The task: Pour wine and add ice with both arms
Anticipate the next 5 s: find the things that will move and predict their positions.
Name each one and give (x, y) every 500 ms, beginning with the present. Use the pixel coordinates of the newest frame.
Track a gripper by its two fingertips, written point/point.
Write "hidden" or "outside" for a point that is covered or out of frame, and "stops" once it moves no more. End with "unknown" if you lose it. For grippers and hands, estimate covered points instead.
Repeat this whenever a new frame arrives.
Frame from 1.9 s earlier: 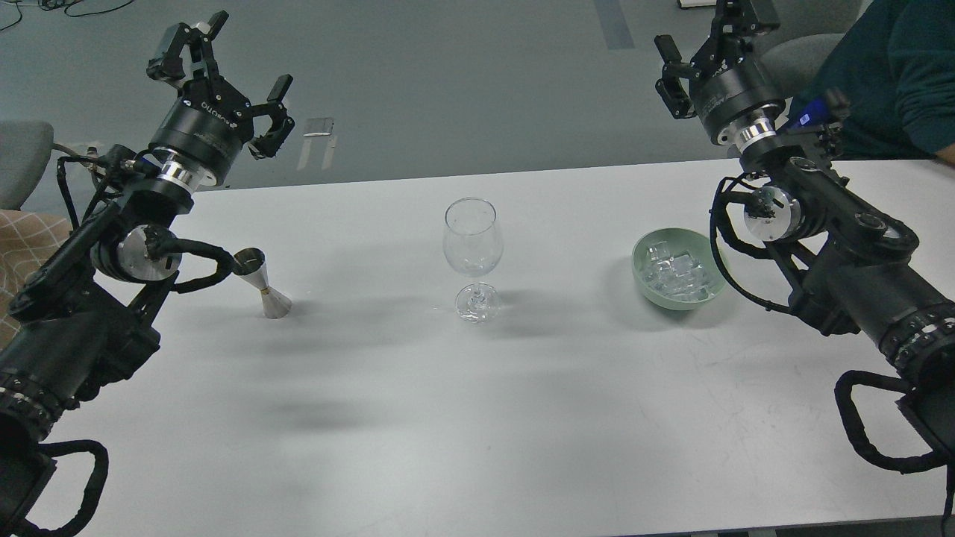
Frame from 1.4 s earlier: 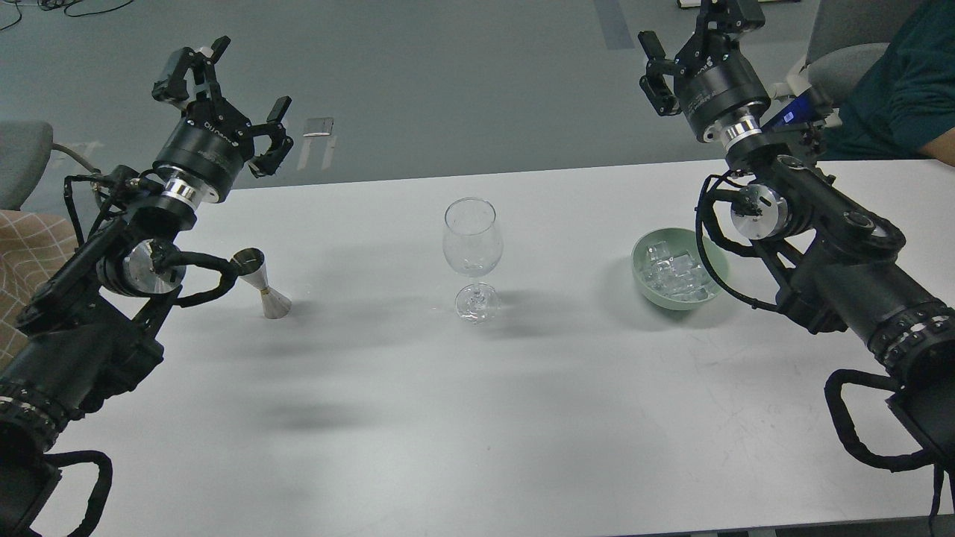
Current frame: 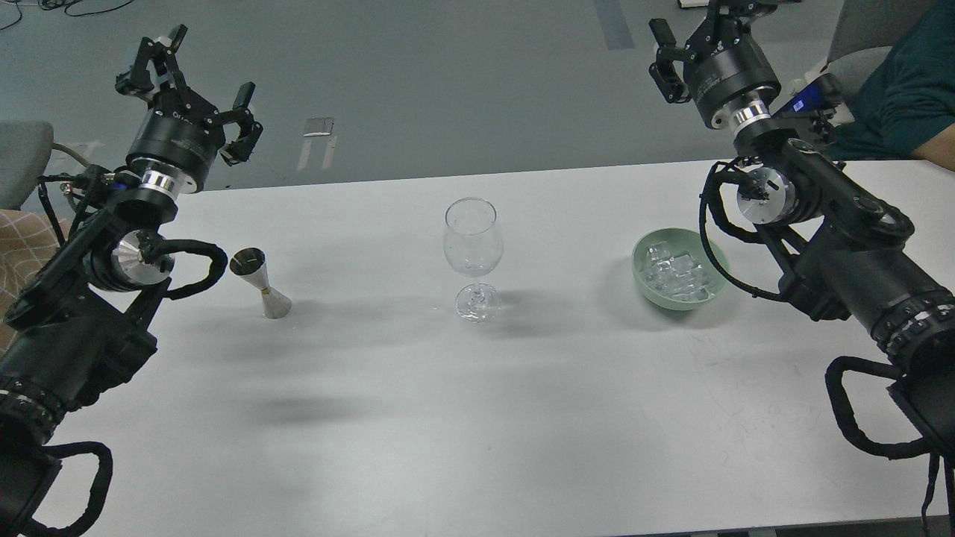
robot's left gripper: (182, 33)/(246, 84) (195, 35)/(257, 88) (177, 20)/(243, 79) (119, 119)/(196, 170) (119, 244)/(198, 274) (173, 313)/(244, 332) (189, 316)/(255, 330) (207, 301)/(271, 313) (227, 282)/(288, 292) (230, 271)/(289, 280) (249, 262)/(287, 268)
robot's right gripper: outside/(657, 23) outside/(655, 34) outside/(655, 36) outside/(649, 44) outside/(638, 54) outside/(637, 55) outside/(636, 57) outside/(637, 62) stops

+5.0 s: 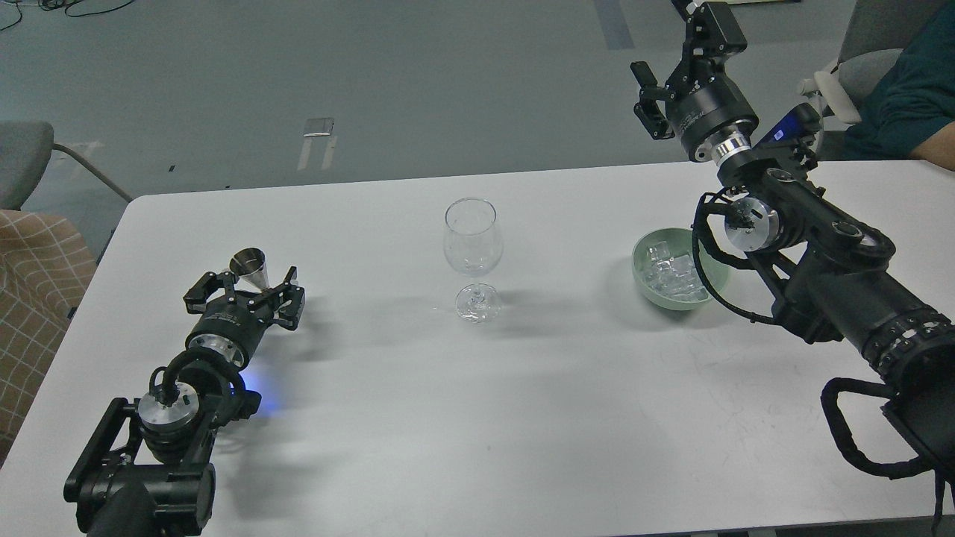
steel jigger: (261, 283) (264, 282) (272, 269) (272, 221) (309, 192) (356, 183) (378, 185) (392, 185) (397, 183) (401, 183) (409, 185)
robot's left gripper: (249, 262)/(287, 268) (265, 261)/(278, 264) (278, 260)/(284, 261) (275, 216)/(280, 217) (321, 186)/(325, 188) (365, 179)/(369, 181) (386, 182)/(391, 185) (396, 182)/(401, 185) (401, 176)/(406, 180) (405, 169)/(410, 174) (419, 172)/(424, 176)
robot's right gripper: (675, 3)/(637, 65) (663, 6)/(625, 68) (660, 4)/(623, 66) (661, 5)/(623, 67) (661, 6)/(623, 67) (661, 10)/(624, 71) (661, 12)/(623, 73) stops

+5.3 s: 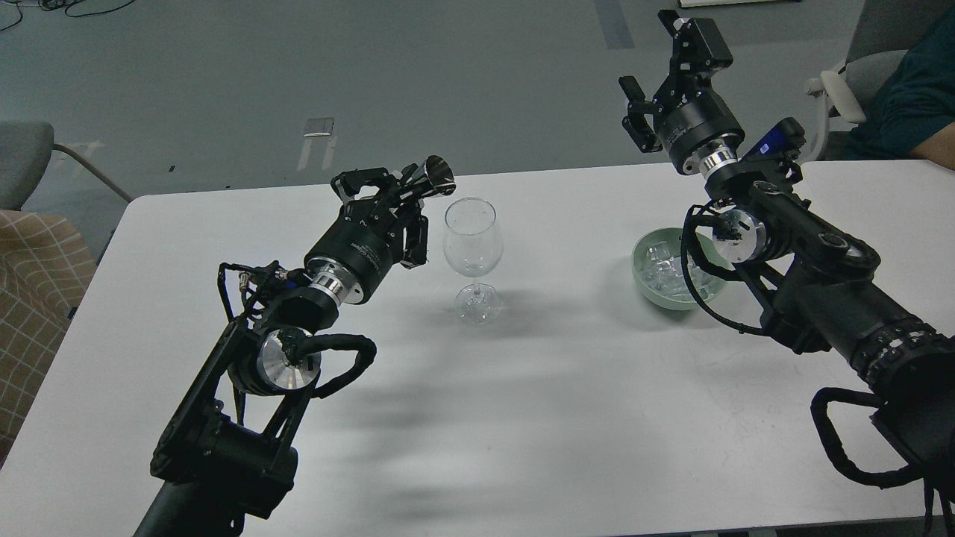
steel jigger: (413, 186) (420, 186) (421, 186) (419, 187) (415, 186) (409, 180) (404, 171) (318, 171) (278, 203) (276, 251) (277, 269)
robot's left gripper: (415, 171)/(419, 176) (420, 168)/(423, 173) (420, 167)/(423, 172) (415, 167)/(417, 172) (413, 165)/(415, 170) (409, 153)/(410, 158) (416, 142)/(416, 148) (324, 139)/(331, 145) (270, 206)/(285, 211) (274, 239)/(296, 246) (270, 245)/(296, 253)

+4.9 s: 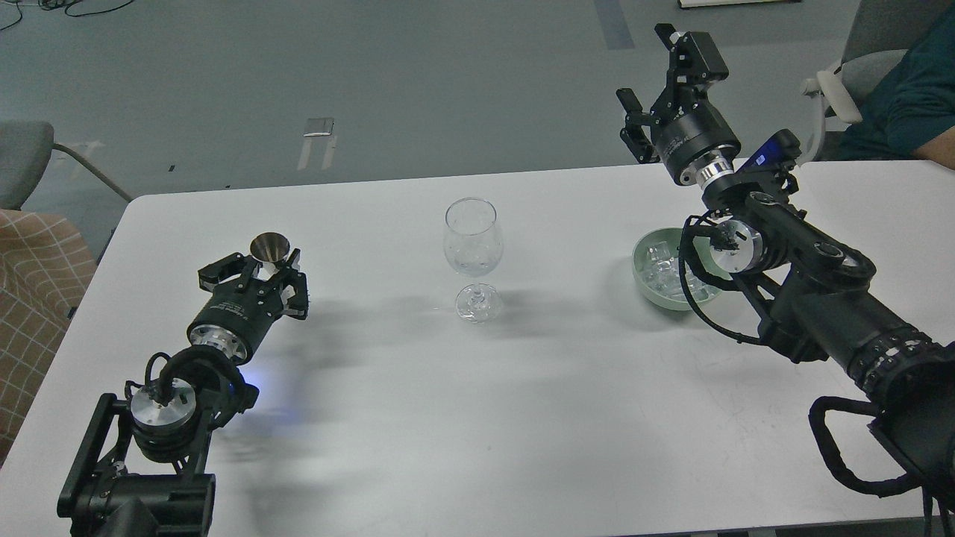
steel jigger: (276, 267) (279, 279) (279, 285) stops
robot's left gripper: (270, 244)/(295, 252) (269, 249)/(299, 259) (266, 254)/(302, 265) (252, 254)/(309, 272) (244, 266)/(303, 285) (223, 289)/(282, 316) (85, 232)/(155, 273) outside/(61, 141) (21, 54)/(102, 113) (35, 58)/(115, 115) (34, 56)/(115, 113)
robot's right gripper: (659, 33)/(623, 92) (659, 34)/(622, 93) (659, 35)/(623, 93) (660, 34)/(623, 92) (660, 33)/(624, 92) (663, 33)/(626, 92) (689, 24)/(655, 84) (702, 92)/(718, 127) (702, 232)/(746, 213) (667, 266)/(706, 243) (668, 268)/(700, 248)

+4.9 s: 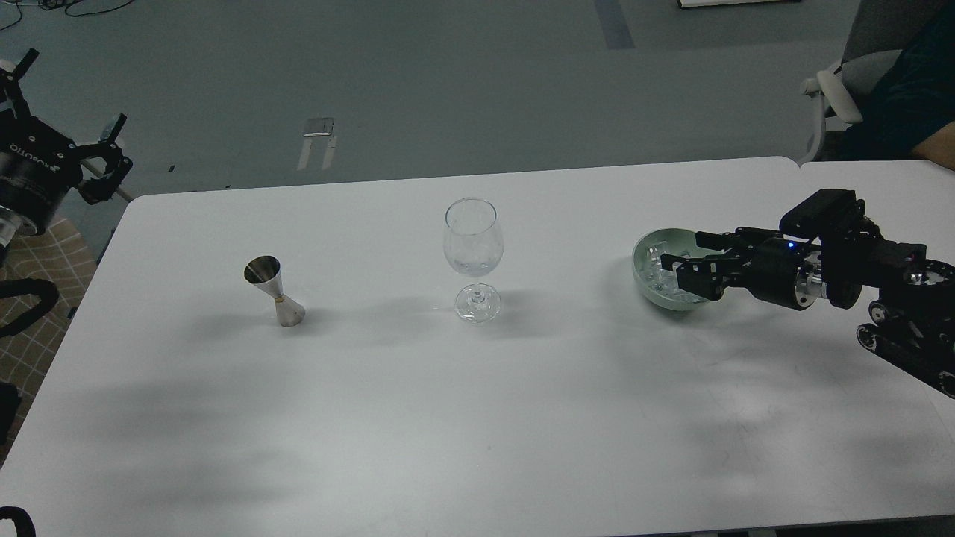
clear ice cube: (680, 264) (680, 264) (680, 264) (680, 264) (680, 264) (679, 248) (657, 154) (551, 142) (501, 150) (484, 177) (460, 196)
robot's right gripper: (667, 267)/(698, 247) (672, 274)/(701, 255) (675, 273)/(699, 258) (664, 279)/(687, 264) (671, 274)/(687, 263) (676, 270)/(680, 266) (655, 156)/(660, 151) (539, 145)/(543, 138) (501, 163)/(505, 157) (488, 187)/(492, 181) (463, 205)/(467, 198)

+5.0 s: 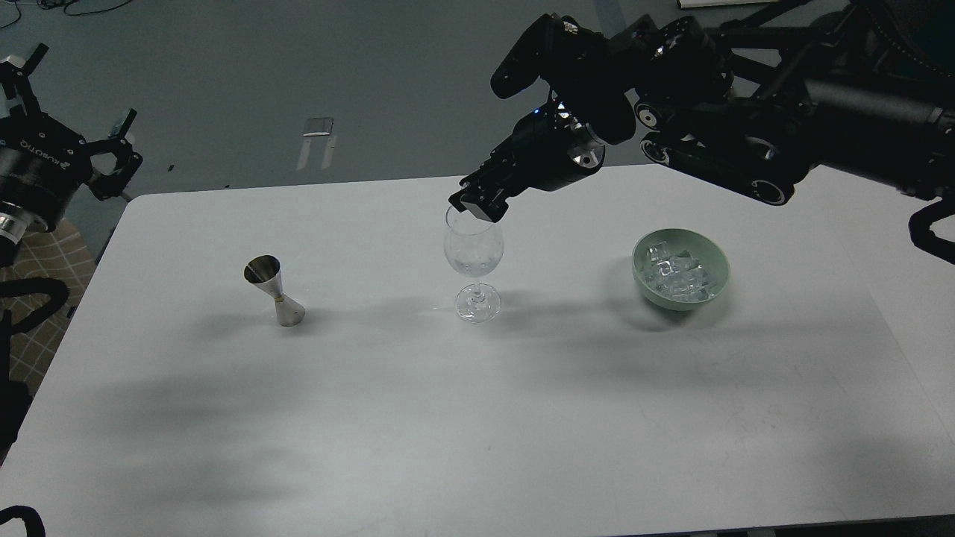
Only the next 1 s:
clear ice cube: (460, 197) (463, 208) (469, 233)
robot's right gripper: (463, 205)/(467, 198) (464, 220)/(471, 210) (461, 228)/(479, 202)

